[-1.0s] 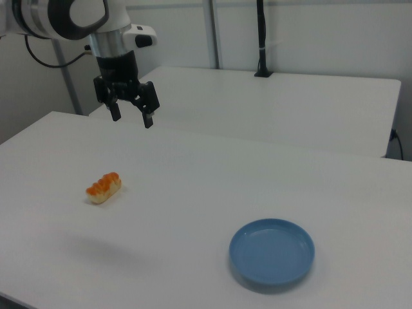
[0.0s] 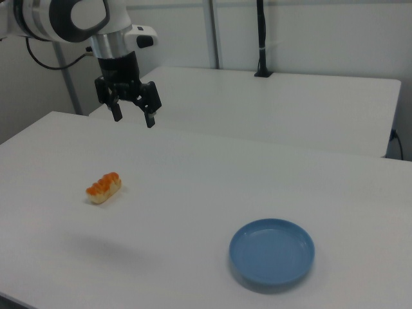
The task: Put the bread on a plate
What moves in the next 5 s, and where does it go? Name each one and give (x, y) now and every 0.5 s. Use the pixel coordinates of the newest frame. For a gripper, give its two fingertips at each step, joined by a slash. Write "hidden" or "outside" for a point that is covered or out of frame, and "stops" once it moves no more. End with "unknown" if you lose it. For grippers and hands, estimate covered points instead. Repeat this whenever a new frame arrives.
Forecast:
bread loaf with orange top: (104, 188) (104, 188) (104, 188) (104, 188) (104, 188) (104, 188) (104, 188) (104, 188) (105, 188) (107, 188) (124, 184)
gripper: (151, 126)/(121, 121) (145, 134)/(115, 129) (136, 140)/(106, 134) (130, 146)/(105, 137) (118, 161)/(98, 150) (106, 174)/(88, 164) (112, 183)/(96, 175) (108, 187)/(92, 179) (108, 189)/(94, 183) (112, 191)/(99, 187) (123, 188)/(116, 186)

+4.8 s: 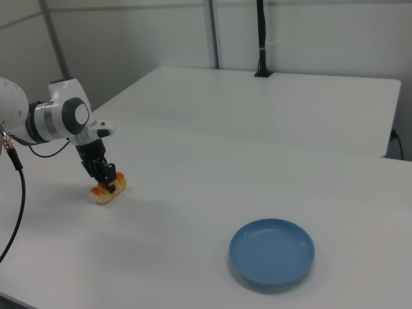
bread loaf with orange top: (109, 188) (148, 177) (188, 178) (230, 211) (252, 230) (260, 240) (268, 249) stops
gripper: (112, 191)/(105, 189) (148, 173)/(139, 172) (195, 177)/(184, 176) (241, 210)/(228, 209) (274, 244)/(261, 242) (279, 250)/(267, 247) (285, 251)/(260, 245) (290, 244)/(258, 235) (246, 181)/(220, 169) (190, 127)/(172, 115) (166, 117)/(144, 108)

